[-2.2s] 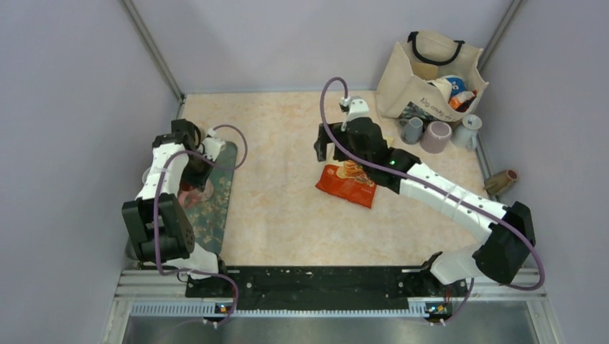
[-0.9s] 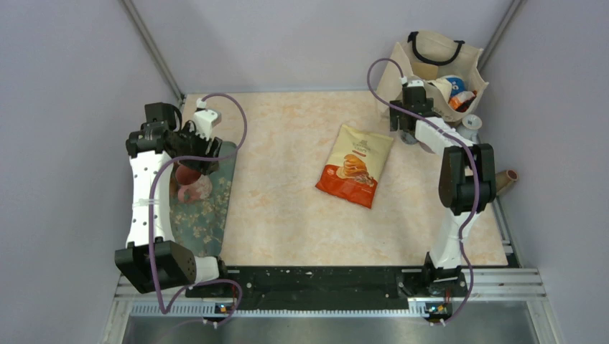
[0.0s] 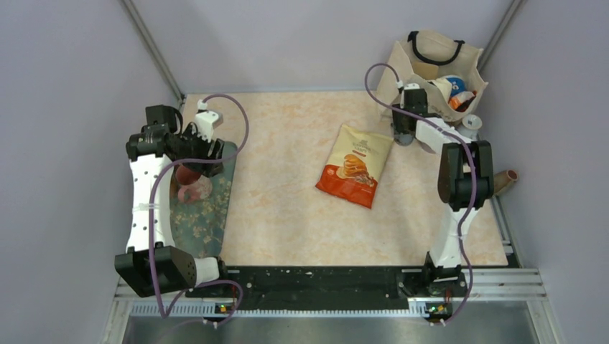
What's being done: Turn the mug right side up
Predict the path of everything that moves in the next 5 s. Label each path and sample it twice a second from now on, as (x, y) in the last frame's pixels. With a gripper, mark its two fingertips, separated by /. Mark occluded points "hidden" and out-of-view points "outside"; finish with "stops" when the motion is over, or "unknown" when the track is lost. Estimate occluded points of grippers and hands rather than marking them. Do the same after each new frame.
small blue-grey mug: (404, 133) (392, 136) (345, 119) (313, 120) (299, 116) (270, 124) hidden hidden hidden hidden hidden
robot's left gripper: (208, 161)/(223, 169) (232, 155)/(245, 160) (273, 134)/(283, 136) (288, 125)/(295, 127) (300, 126)/(300, 126) (280, 126)/(282, 126) (210, 188)/(212, 189) (168, 234)/(170, 235) (143, 237)/(146, 237) (148, 234)/(150, 234) (140, 225)/(153, 226)
robot's right gripper: (400, 129)/(414, 127) (400, 132)/(415, 134) (353, 115)/(363, 118) (318, 115)/(326, 117) (304, 113)/(310, 115) (299, 120)/(313, 126) (310, 141)/(331, 143) (323, 142)/(348, 140) (331, 139)/(358, 136) (336, 139)/(365, 135) (371, 132)/(402, 134)

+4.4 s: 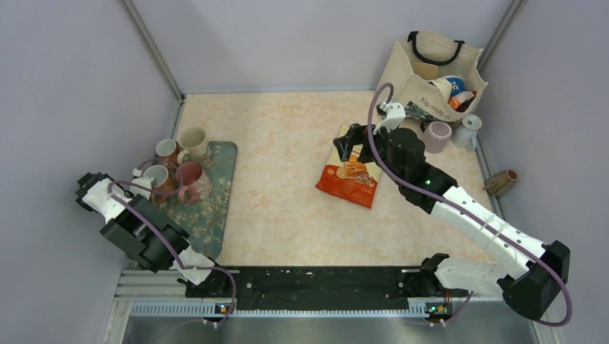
brown mug: (501, 181) (501, 181) (501, 181) hidden hidden hidden hidden hidden (497, 146) (409, 100) (316, 96)
robot's left gripper: (146, 233)/(148, 233) (144, 231)/(155, 232) (138, 210)/(155, 213) (156, 197)/(172, 202) (161, 194)/(177, 199) (162, 193)/(179, 198) (160, 189)/(176, 195) (161, 187)/(178, 193) (177, 172)/(194, 179) (211, 128)/(226, 132) (257, 114)/(263, 115)
robot's right gripper: (335, 140)/(363, 135) (350, 137)/(380, 135) (424, 140)/(453, 147) (483, 167)/(502, 186) (490, 173)/(504, 189) (486, 179)/(499, 189) (491, 186)/(493, 188) (492, 182)/(493, 183) (490, 161)/(491, 162) (410, 110)/(411, 111) (306, 113)/(306, 112)

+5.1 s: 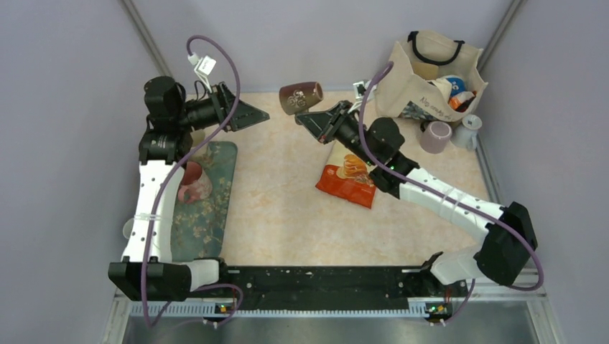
brown mug: (301, 97) (283, 99) (273, 103) (232, 129) (215, 154) (220, 158) stops
robot's left gripper: (262, 114)/(268, 114) (271, 106)/(273, 106) (275, 105)/(275, 105) (234, 133)/(235, 133) (224, 165)/(225, 165) (225, 169)/(225, 169) (229, 163)/(231, 164) (223, 156)/(236, 161) (221, 149)/(241, 157) (223, 154)/(243, 162) (224, 158)/(243, 165)
robot's right gripper: (298, 114)/(298, 114) (280, 118)/(281, 118) (269, 122)/(273, 121) (273, 143)/(293, 140) (293, 144)/(317, 137) (336, 133)/(364, 132) (419, 141)/(448, 152) (440, 142)/(456, 161) (437, 142)/(446, 158) (447, 124)/(458, 143) (442, 132)/(451, 148)

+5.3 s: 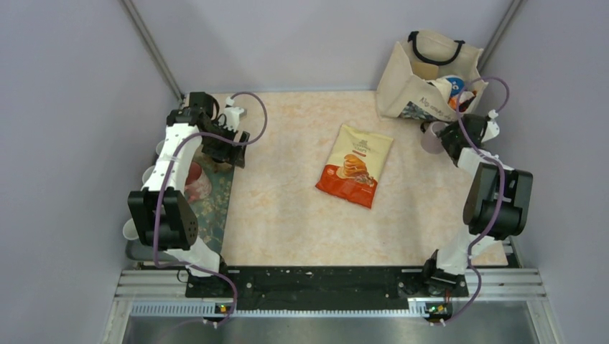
lilac mug with black handle: (435, 138) (423, 161) (421, 169) (422, 170) (422, 170) (421, 170) (419, 163) (397, 150) (355, 149) (327, 150) (317, 148)
robot's left gripper: (225, 158)/(244, 165) (227, 157)/(246, 165) (231, 153)/(249, 162) (229, 153)/(248, 162) (227, 154)/(245, 164) (227, 154)/(245, 164) (227, 154)/(245, 164) (247, 153)/(261, 161) (289, 136)/(297, 151) (307, 134)/(312, 148) (317, 154)/(317, 154)
robot's right gripper: (441, 134)/(450, 148) (430, 160)/(442, 172) (403, 139)/(426, 129) (400, 174)/(404, 152) (402, 172)/(405, 157) (403, 175)/(405, 164) (398, 167)/(398, 165) (384, 142)/(386, 140) (338, 127)/(339, 125) (314, 128)/(315, 126) (305, 125)/(306, 123)

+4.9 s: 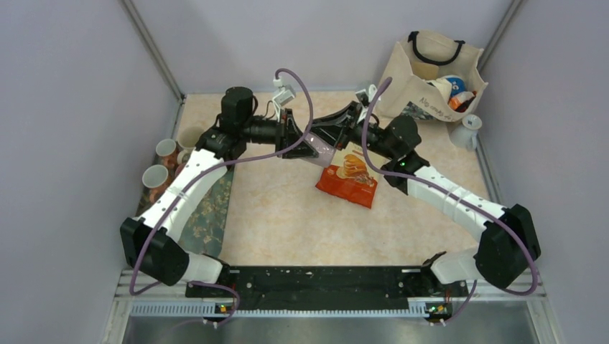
lilac mug with black handle: (319, 149) (306, 147) hidden hidden hidden hidden (177, 224) stops
robot's left gripper: (318, 150)/(319, 153) (306, 150)/(307, 151) (247, 181)/(248, 182) (189, 228)/(191, 229) (181, 239)/(183, 239) (183, 232)/(185, 233) (173, 214)/(189, 219) (190, 179)/(206, 186) (209, 163)/(224, 172) (212, 163)/(227, 171) (215, 163)/(229, 171)
robot's right gripper: (307, 124)/(308, 122) (302, 130)/(317, 109) (324, 135)/(346, 115) (336, 158)/(359, 140) (345, 163)/(369, 145) (368, 153)/(399, 146) (436, 139)/(461, 156) (460, 146)/(464, 168) (464, 137)/(465, 154) (471, 123)/(470, 138) (469, 127)/(468, 142)

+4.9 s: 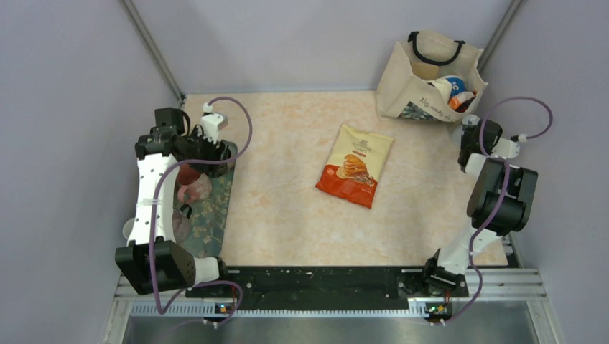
pale blue footed mug: (466, 132) (466, 132) (466, 132) (466, 132) (466, 132) (466, 132) (464, 134) (461, 139) (444, 148) (413, 161) (398, 168)
robot's right gripper: (469, 127)/(468, 141) (467, 133)/(466, 145) (468, 137)/(468, 140) (474, 129)/(473, 141) (471, 124)/(469, 136) (471, 127)/(469, 134) (470, 129)/(470, 131) (465, 135)/(465, 137) (452, 144)/(452, 145) (420, 155)/(420, 156) (404, 160)/(409, 171)

